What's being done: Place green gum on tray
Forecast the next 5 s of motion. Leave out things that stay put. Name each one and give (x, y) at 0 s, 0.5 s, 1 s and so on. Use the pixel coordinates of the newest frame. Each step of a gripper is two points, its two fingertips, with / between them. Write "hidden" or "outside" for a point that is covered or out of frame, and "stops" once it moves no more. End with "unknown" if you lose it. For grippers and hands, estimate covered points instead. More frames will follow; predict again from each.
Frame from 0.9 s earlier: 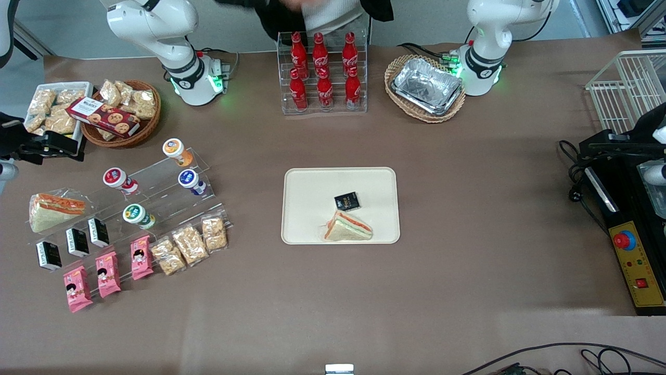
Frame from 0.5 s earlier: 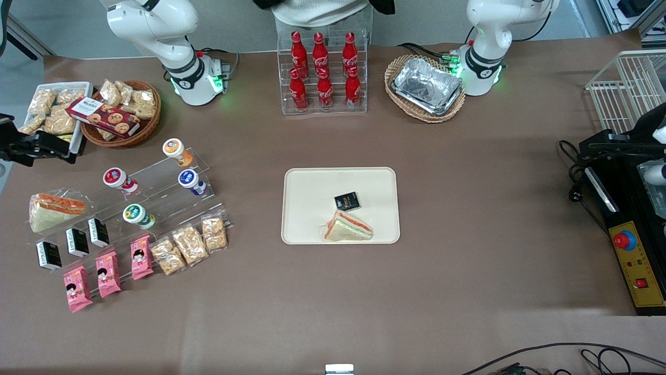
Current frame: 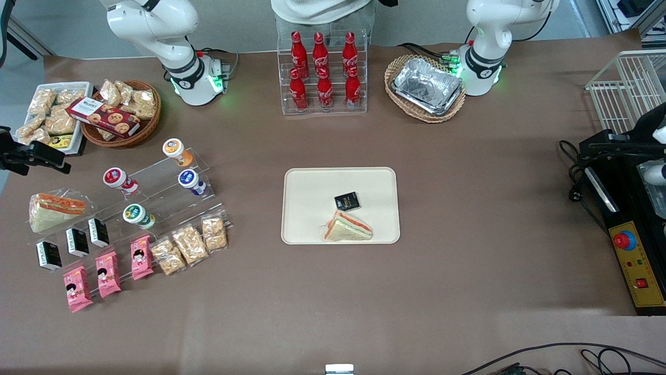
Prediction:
green-lidded gum bottle: (138, 216) (138, 216) (138, 216) (138, 216) (138, 216) (127, 215) (112, 213) (101, 210) (145, 185) (189, 161) (233, 158)
black robot gripper: (69, 172)/(69, 164) (102, 188)/(102, 178) (121, 200)/(125, 188) (140, 213)/(149, 198) (144, 220)/(155, 205) (132, 220)/(142, 207) (117, 219)/(124, 206) (105, 215)/(112, 203) (149, 190)/(156, 178) (192, 166)/(200, 153) (237, 163)/(245, 150)

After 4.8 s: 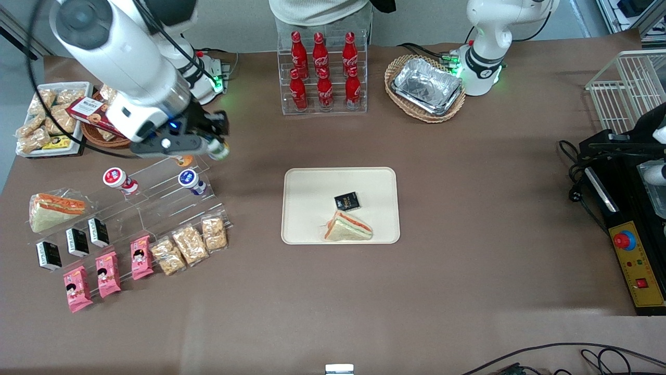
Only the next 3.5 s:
green-lidded gum bottle: (213, 148) (257, 170) (293, 187) (297, 187) stops
black robot gripper: (216, 152)/(225, 140) (262, 177)/(269, 163) (298, 197)/(306, 182) (302, 196)/(310, 183) (305, 196)/(314, 183) (263, 188)/(271, 176) (185, 175)/(190, 162) (108, 162)/(110, 149)

